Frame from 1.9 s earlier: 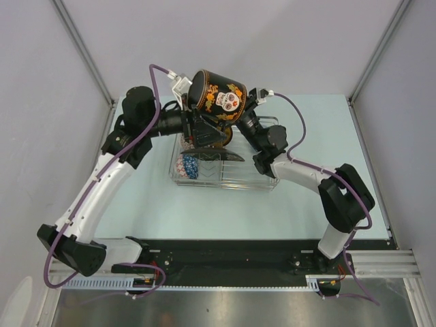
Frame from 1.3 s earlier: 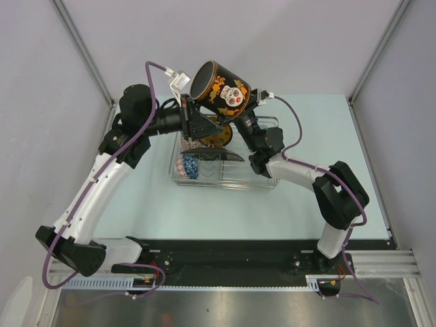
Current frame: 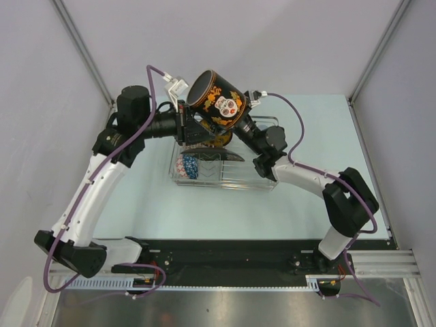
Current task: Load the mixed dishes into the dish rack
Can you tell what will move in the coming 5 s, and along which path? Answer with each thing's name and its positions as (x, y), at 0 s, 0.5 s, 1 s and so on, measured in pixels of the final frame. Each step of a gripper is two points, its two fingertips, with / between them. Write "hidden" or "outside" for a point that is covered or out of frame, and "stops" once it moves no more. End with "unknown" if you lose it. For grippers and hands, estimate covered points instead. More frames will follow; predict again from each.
black skull mug: (217, 101) (211, 89) (206, 87) (201, 82) (169, 78) (161, 78) (156, 77) (153, 77) (151, 76) stops
robot's left gripper: (212, 133)/(214, 134) (208, 123)/(210, 125) (204, 121)/(206, 122) (199, 116)/(201, 117) (173, 112)/(175, 112) (164, 110)/(166, 111) (164, 111)/(166, 111) (161, 109)/(163, 109) stops
robot's right gripper: (203, 105)/(198, 110) (211, 107)/(205, 113) (231, 114)/(226, 121) (231, 152)/(242, 149) (202, 168)/(211, 151) (188, 156)/(195, 138) (193, 164)/(197, 145) (198, 154)/(202, 142) (198, 156)/(201, 146) (203, 145)/(203, 143) (206, 145)/(206, 144)

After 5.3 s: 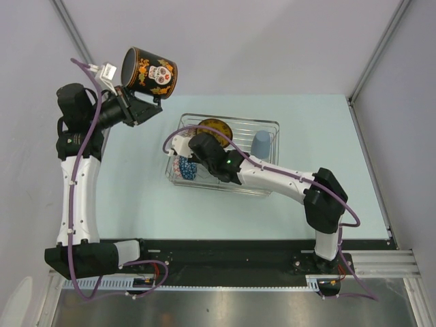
black skull mug: (149, 74) (150, 76) (151, 76) (151, 76) (151, 77) (151, 77) (151, 77) (151, 78) (167, 82) (197, 101) (245, 147)
wire dish rack: (223, 154) (222, 155) (219, 157) (214, 160) (212, 161) stops
yellow patterned plate: (214, 134) (213, 134) (210, 136) (205, 138) (203, 138) stops
light blue cup: (261, 144) (260, 146) (257, 147) (252, 150) (251, 151) (249, 152) (249, 152) (249, 152) hidden hidden hidden
blue patterned bowl: (188, 166) (186, 167) (183, 169) (177, 171) stops
pink patterned bowl: (178, 166) (176, 167) (173, 169) (168, 170) (166, 171) stops
brown speckled bowl: (190, 140) (189, 140) (186, 141) (182, 142) (179, 142) (178, 142) (178, 141) (178, 141) (178, 141) (178, 142) hidden
robot's left gripper: (159, 107)/(161, 107) (159, 108)/(161, 108) (159, 109)/(161, 109) (159, 109)/(162, 109) (160, 109)/(162, 109) (159, 109)/(162, 109) (159, 108)/(161, 108) (160, 109)/(162, 109) (163, 112)/(166, 112) (199, 128)/(201, 130) (227, 166)/(229, 169)
robot's right gripper: (205, 147)/(206, 145) (203, 147)/(204, 146) (199, 151)/(200, 149) (193, 153)/(193, 152) (192, 154)/(192, 152) (186, 153)/(186, 151) (188, 151)/(188, 150) (184, 156)/(190, 138) (182, 148)/(197, 127) (235, 116)/(264, 102) (301, 116)/(331, 117)

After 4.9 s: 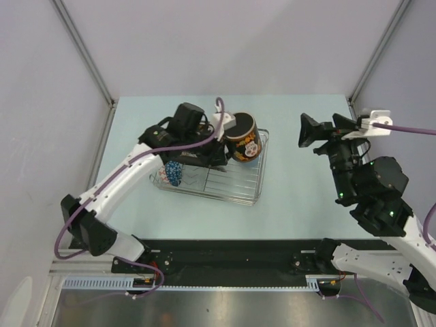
black skull mug: (242, 138) (247, 156) (251, 162) (251, 160) (246, 155) (248, 159) (250, 162) (250, 167) stops
robot's left gripper: (224, 159)/(226, 162) (225, 182)/(227, 185) (232, 178)/(235, 181) (233, 178)/(236, 181) (222, 167)/(225, 170) (226, 177)/(228, 180) (227, 177)/(229, 180) (227, 184)/(229, 187) stops
robot's right gripper: (301, 113)/(331, 113) (287, 129)/(316, 128) (289, 131)/(318, 131) (290, 135)/(318, 134) (289, 135)/(316, 134) (292, 137)/(319, 137) (293, 141)/(320, 141) (294, 143)/(321, 144) (295, 146)/(321, 146) stops

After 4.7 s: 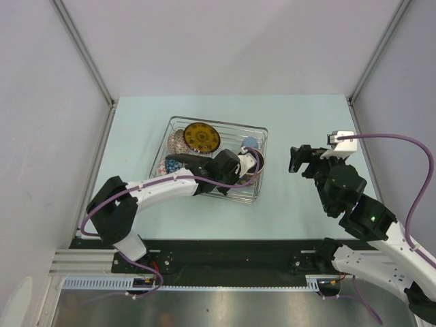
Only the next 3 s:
robot's left gripper: (229, 183)/(231, 186) (228, 185)/(230, 188) (228, 179)/(237, 191) (222, 179)/(234, 196) (220, 165)/(233, 184) (143, 125)/(165, 134) (144, 150)/(162, 159)
robot's right gripper: (293, 147)/(319, 147) (293, 147)/(319, 148) (293, 147)/(320, 148) (291, 148)/(317, 149) (282, 155)/(308, 155) (259, 176)/(282, 174) (241, 196)/(265, 189)

